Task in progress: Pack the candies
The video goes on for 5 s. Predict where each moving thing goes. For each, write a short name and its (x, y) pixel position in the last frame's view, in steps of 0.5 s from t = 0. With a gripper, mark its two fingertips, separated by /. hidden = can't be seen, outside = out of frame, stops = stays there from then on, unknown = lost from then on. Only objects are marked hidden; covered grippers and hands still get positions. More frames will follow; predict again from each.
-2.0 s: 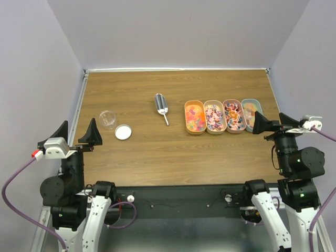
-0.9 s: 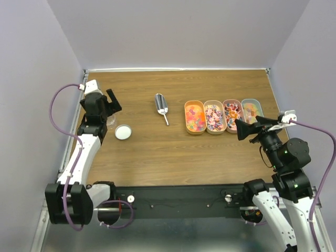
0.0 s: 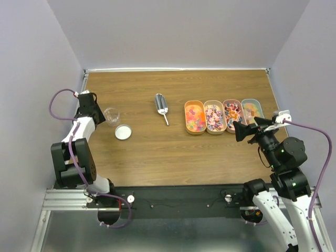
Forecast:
clear plastic jar: (112, 117) (112, 117) (112, 118) (131, 108) (169, 131) (200, 157) (201, 157) (197, 153) stops
robot's left gripper: (94, 121)/(100, 119) (94, 113)/(101, 110) (103, 117)/(103, 117) (113, 109)/(113, 109) (168, 124)/(168, 124) (192, 149)/(192, 149) (193, 152)/(193, 152) (187, 149)/(191, 151) (191, 133)/(202, 136) (147, 103)/(154, 102) (148, 97)/(154, 97)
robot's right gripper: (235, 120)/(254, 116) (233, 120)/(252, 116) (233, 120)/(252, 116) (231, 119)/(250, 116) (230, 120)/(249, 116) (228, 120)/(247, 116) (228, 120)/(247, 116) (229, 120)/(247, 116) (228, 121)/(246, 116) (225, 122)/(242, 117) (220, 122)/(236, 118)

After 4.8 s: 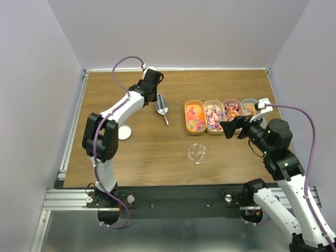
metal scoop: (162, 108) (162, 108) (162, 108) (161, 108) (178, 110) (186, 110) (188, 107) (189, 107) (188, 109) (188, 110) (190, 112)
robot's left gripper: (145, 97)/(151, 97) (151, 99)/(156, 99) (154, 104)/(156, 104) (155, 104)/(155, 104) (170, 101)/(170, 101) (178, 105)/(178, 105) (177, 102)/(177, 102) (178, 103)/(178, 103) (178, 104)/(178, 104) (178, 104)/(178, 104) (159, 98)/(174, 92)
robot's right gripper: (221, 121)/(237, 117) (219, 122)/(236, 118) (219, 123)/(235, 118) (211, 128)/(225, 122) (201, 126)/(214, 123) (190, 124)/(202, 122) (188, 124)/(195, 122) (188, 123)/(193, 122) (190, 123)/(191, 122) (190, 123)/(191, 123) (196, 127)/(196, 127)

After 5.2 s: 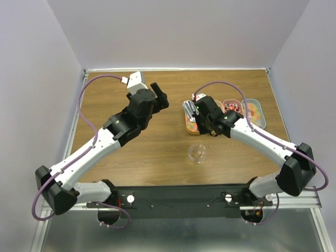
metal scoop: (191, 113) (194, 118) (193, 121) (194, 119) (196, 114) (195, 114) (195, 115) (194, 114) (195, 115) (195, 120) (195, 120)
robot's left gripper: (150, 100)/(165, 95) (146, 106)/(161, 106) (146, 113)/(161, 114) (150, 110)/(164, 112) (172, 97)/(181, 100) (182, 103)/(187, 105) (181, 103)/(188, 105) (178, 100)/(185, 102) (184, 105)/(186, 105) (187, 109)/(187, 109) (184, 108)/(184, 108)
robot's right gripper: (199, 128)/(200, 128) (203, 129)/(204, 129) (204, 135)/(204, 134) (205, 131)/(206, 131) (208, 127)/(209, 127) (206, 128)/(207, 127) (206, 127)/(207, 126) (206, 125)/(207, 125) (206, 125)/(207, 125) (206, 130)/(209, 127) (202, 131)/(211, 123)

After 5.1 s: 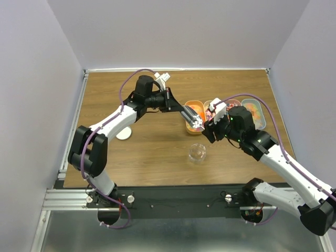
metal scoop: (195, 120) (194, 117) (194, 118) (192, 114) (195, 124) (195, 122) (194, 121) (194, 119) (195, 117) (195, 116) (198, 111)
robot's left gripper: (184, 108)/(184, 108) (183, 107)/(183, 107) (181, 108)/(183, 106) (151, 95)/(163, 93) (134, 100)/(149, 100) (135, 106)/(149, 106) (135, 107)/(149, 107) (135, 107)/(149, 107) (135, 107)/(149, 108) (142, 107)/(155, 108) (145, 106)/(158, 106)
robot's right gripper: (202, 132)/(211, 124) (201, 131)/(206, 126) (202, 129)/(203, 129) (202, 126)/(202, 126) (204, 134)/(205, 133) (204, 134)/(205, 134) (202, 134)/(203, 133) (204, 134)/(204, 133) (203, 132)/(204, 132) (204, 134)/(205, 133) (205, 130)/(206, 130)

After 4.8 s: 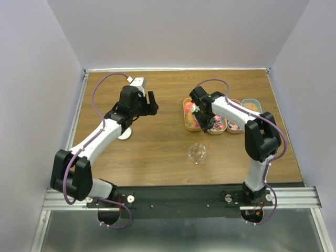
clear plastic jar: (197, 153) (197, 153) (197, 153) (197, 153) (197, 153) (197, 153) (197, 153) (197, 153) (195, 148) (185, 140) (175, 137)
metal scoop: (197, 113) (200, 108) (203, 112) (206, 120) (205, 137) (208, 146) (212, 144) (213, 143) (211, 143) (203, 141) (195, 137)
pink candies: hidden hidden hidden (207, 128) (207, 143) (210, 152) (213, 150) (215, 149) (213, 149) (205, 146) (198, 143)
robot's left gripper: (145, 106)/(158, 106) (144, 103)/(157, 103) (144, 103)/(157, 103) (145, 103)/(158, 105) (157, 110)/(169, 114) (169, 122)/(180, 127) (187, 140)/(195, 146) (189, 143)/(194, 147) (190, 143)/(190, 143) (170, 133)/(170, 133) (163, 130)/(169, 132)
robot's right gripper: (205, 132)/(206, 131) (206, 127)/(207, 127) (211, 131)/(212, 131) (211, 141)/(211, 141) (213, 158)/(214, 157) (217, 166)/(217, 166) (220, 164)/(221, 164) (221, 164)/(222, 164) (221, 165)/(221, 165) (212, 159)/(213, 159) (205, 158)/(206, 157)

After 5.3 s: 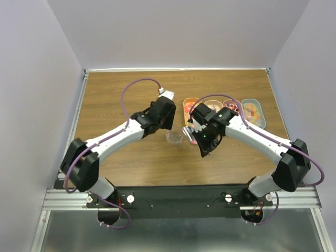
metal scoop: (192, 137) (184, 138) (180, 138) (179, 138) stops
pink candies: (194, 142) (187, 143) (182, 143) (181, 142) (181, 141) (182, 141) (181, 141) (181, 142) (181, 142) stops
robot's left gripper: (157, 119)/(169, 122) (136, 110)/(148, 110) (130, 110)/(142, 111) (139, 116)/(150, 117) (155, 122)/(165, 125) (165, 127)/(173, 130) (168, 131)/(175, 133) (168, 131)/(175, 133) (160, 121)/(169, 122) (147, 115)/(156, 116) (146, 117)/(155, 118)
robot's right gripper: (203, 156)/(203, 155) (196, 157)/(196, 156) (192, 154)/(193, 154) (192, 155)/(192, 155) (192, 155)/(192, 154) (192, 154)/(193, 154) (192, 154)/(193, 154) (193, 153)/(194, 152) (193, 155)/(193, 154) (189, 155)/(189, 154) (188, 154)/(188, 154)

